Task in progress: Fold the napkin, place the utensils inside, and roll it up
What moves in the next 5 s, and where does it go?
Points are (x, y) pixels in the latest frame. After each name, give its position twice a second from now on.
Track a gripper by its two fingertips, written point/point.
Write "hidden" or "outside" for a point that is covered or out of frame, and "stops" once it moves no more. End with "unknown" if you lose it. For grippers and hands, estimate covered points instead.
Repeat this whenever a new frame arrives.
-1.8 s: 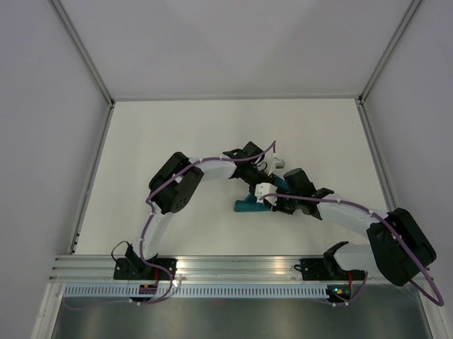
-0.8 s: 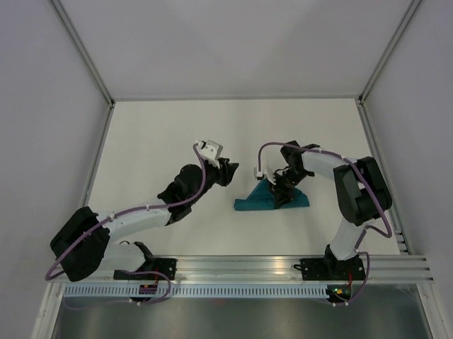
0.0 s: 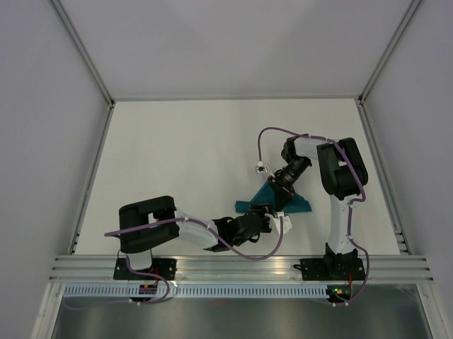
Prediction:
robot's left gripper: (270, 202)/(275, 214) (275, 206)/(278, 217) (275, 207)/(276, 211) (277, 206)/(277, 209) (275, 204)/(276, 206) (275, 200)/(276, 202) (274, 200)/(275, 201) (272, 200)/(275, 202) (261, 165)/(266, 167) (230, 172)/(237, 175) (253, 190)/(261, 200)
robot's right gripper: (276, 211)/(276, 209) (277, 211)/(277, 210) (277, 211)/(277, 209) (278, 201)/(279, 196) (294, 180)/(296, 173) (292, 202)/(296, 187) (278, 207)/(281, 191) (279, 203)/(280, 196) stops

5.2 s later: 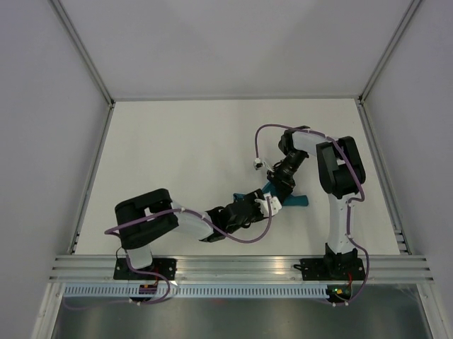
robot's left gripper: (263, 192)/(269, 204) (270, 196)/(275, 210) (276, 200)/(278, 205) (278, 199)/(279, 204) (275, 198)/(277, 202) (272, 197)/(273, 198) (272, 200)/(273, 201) (270, 200)/(273, 203) (257, 169)/(263, 173) (233, 171)/(242, 176) (255, 193)/(262, 205)
robot's right gripper: (278, 204)/(278, 201) (278, 205)/(278, 203) (279, 204)/(279, 202) (279, 197)/(280, 190) (292, 174)/(297, 164) (295, 193)/(302, 179) (278, 208)/(281, 192) (276, 203)/(277, 198) (277, 207)/(277, 202) (279, 202)/(279, 199) (278, 201)/(278, 199)

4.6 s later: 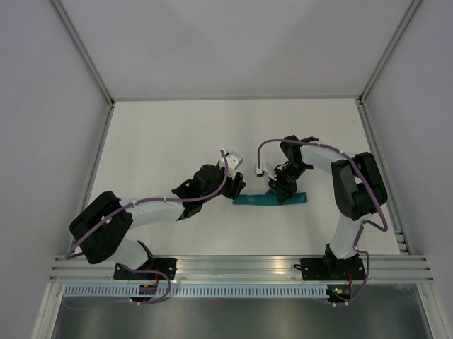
teal napkin: (270, 199) (270, 198) (270, 198) (270, 198) (271, 197) (272, 193) (274, 188) (278, 187) (278, 187) (276, 186) (274, 186)
robot's left gripper: (236, 176)/(246, 183) (261, 195)/(266, 208) (271, 194)/(273, 207) (275, 199)/(276, 204) (273, 194)/(275, 199) (271, 186)/(276, 189) (272, 185)/(280, 184) (275, 183)/(283, 180) (275, 183)/(284, 179) (273, 181)/(280, 179) (270, 180)/(279, 179)
robot's right gripper: (279, 202)/(279, 199) (278, 201)/(278, 199) (278, 202)/(278, 200) (279, 203)/(279, 199) (279, 173)/(283, 165) (294, 158)/(303, 150) (296, 162)/(306, 155) (295, 166)/(305, 159) (295, 169)/(305, 162) (294, 171)/(303, 166) (294, 172)/(303, 166)

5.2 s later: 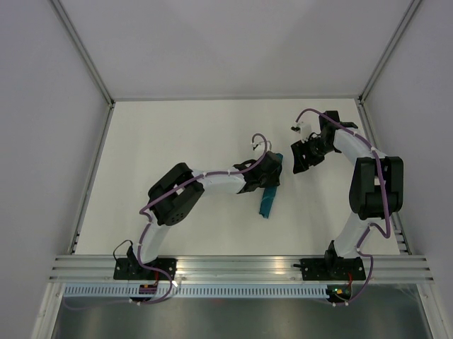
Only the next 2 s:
robot's left gripper: (268, 180)/(278, 180) (268, 180)/(278, 180) (266, 176)/(279, 177) (255, 171)/(266, 171) (245, 183)/(256, 185)

